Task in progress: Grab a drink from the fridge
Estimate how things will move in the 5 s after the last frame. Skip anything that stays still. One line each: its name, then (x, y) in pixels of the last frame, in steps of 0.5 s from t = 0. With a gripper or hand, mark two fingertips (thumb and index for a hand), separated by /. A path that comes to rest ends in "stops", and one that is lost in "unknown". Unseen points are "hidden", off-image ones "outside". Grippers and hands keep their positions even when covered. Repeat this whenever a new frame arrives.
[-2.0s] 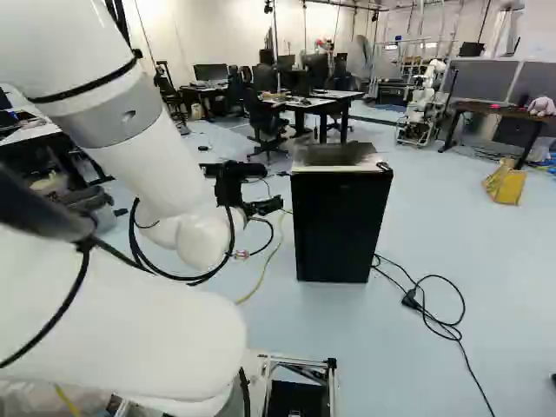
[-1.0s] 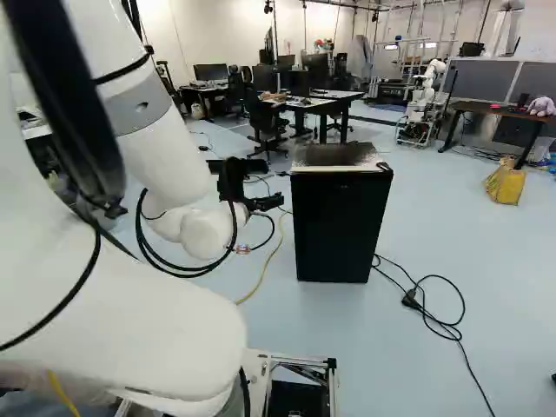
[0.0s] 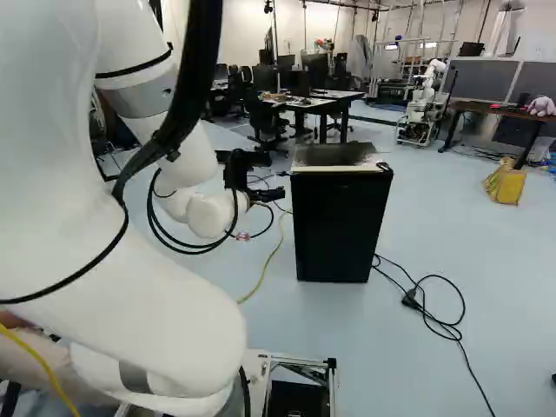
black gripper with orange fingertips: (284, 189)/(231, 183) (282, 185)/(233, 179) (283, 181)/(237, 175) (287, 181)/(244, 173) (292, 185)/(253, 174) (296, 191)/(262, 178) (298, 194)/(269, 181) (300, 193)/(274, 179) (302, 191)/(279, 178) (305, 189)/(284, 176) (307, 188)/(289, 175)

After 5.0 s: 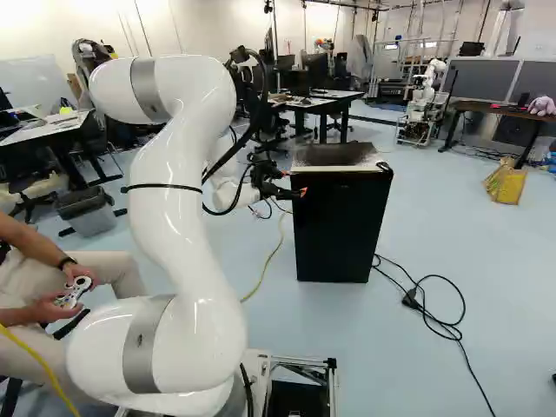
white game controller: (74, 294) (82, 294) (87, 294) (87, 294) (86, 293) (85, 293) (84, 293) stops
black gripper with orange fingertips: (307, 188)/(289, 175) (307, 187)/(291, 175) (309, 187)/(292, 175) (311, 187)/(294, 175) (312, 189)/(295, 175) (312, 190)/(295, 176) (313, 192)/(295, 176) (313, 194)/(294, 177) (313, 195)/(294, 178) (313, 199)/(294, 182) (314, 200)/(295, 183)
hand on the left: (67, 294)/(83, 306) (74, 294)/(91, 306) (78, 294)/(95, 307) (78, 294)/(95, 307) (78, 294)/(94, 307) (77, 294)/(94, 307) (76, 295)/(93, 307) stops
hand on the right: (71, 285)/(91, 288) (78, 286)/(99, 289) (82, 286)/(104, 289) (81, 286)/(104, 289) (80, 287)/(104, 289) (79, 287)/(103, 289) stops

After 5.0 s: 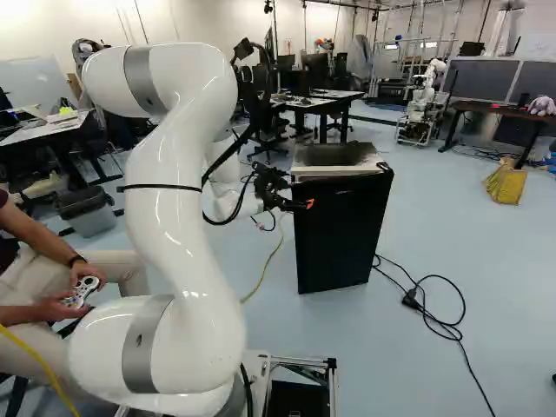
black mini fridge door: (338, 232) (338, 232) (339, 233) (339, 235) (341, 237) (342, 241) (345, 244) (348, 248) (355, 254) (362, 258) (370, 260)
black gripper with orange fingertips: (314, 200)/(295, 183) (314, 202)/(295, 185) (316, 203)/(295, 188) (318, 208)/(296, 191) (320, 215)/(299, 196) (325, 222)/(303, 202) (330, 231)/(309, 207) (338, 242)/(319, 215) (350, 256)/(334, 224) (362, 271)/(353, 232) (381, 278)/(370, 236)

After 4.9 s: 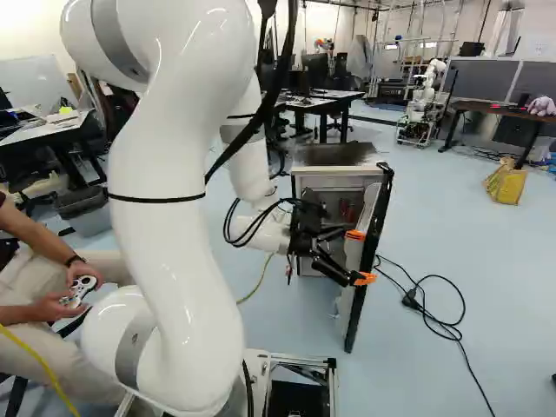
black mini fridge door: (368, 260) (374, 262) (383, 263) (392, 263) stops
black gripper with orange fingertips: (377, 277)/(366, 236) (397, 281)/(387, 237) (416, 287)/(410, 241) (427, 290)/(422, 244) (422, 278)/(406, 235) (402, 257)/(375, 222) (383, 238)/(349, 217) (368, 224)/(329, 212) (358, 218)/(321, 208) (352, 215)/(315, 208) (347, 218)/(312, 212)

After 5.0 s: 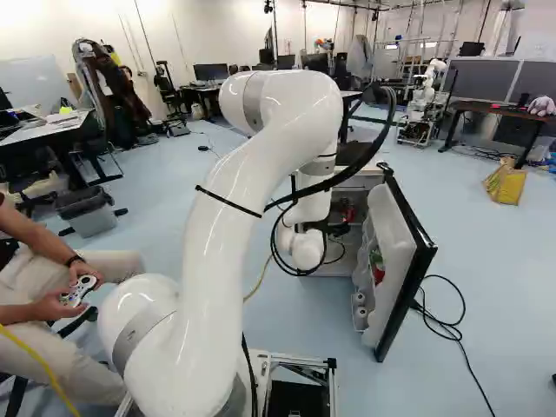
black gripper with orange fingertips: (347, 218)/(312, 212) (344, 225)/(310, 218) (343, 230)/(309, 224) (342, 235)/(308, 230) (341, 236)/(308, 231) (342, 236)/(308, 231) (344, 235)/(310, 230) (345, 232)/(312, 227) (348, 227)/(315, 222) (349, 224)/(317, 219) (349, 221)/(318, 217)

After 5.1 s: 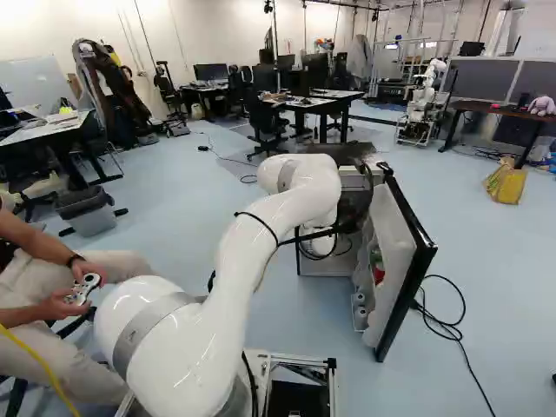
black gripper with orange fingertips: (349, 221)/(318, 216) (349, 219)/(318, 215) (349, 218)/(318, 215) (349, 218)/(318, 215) (349, 218)/(318, 214) (349, 217)/(318, 214) (351, 216)/(320, 212) (353, 213)/(324, 211) (356, 212)/(327, 210) stops

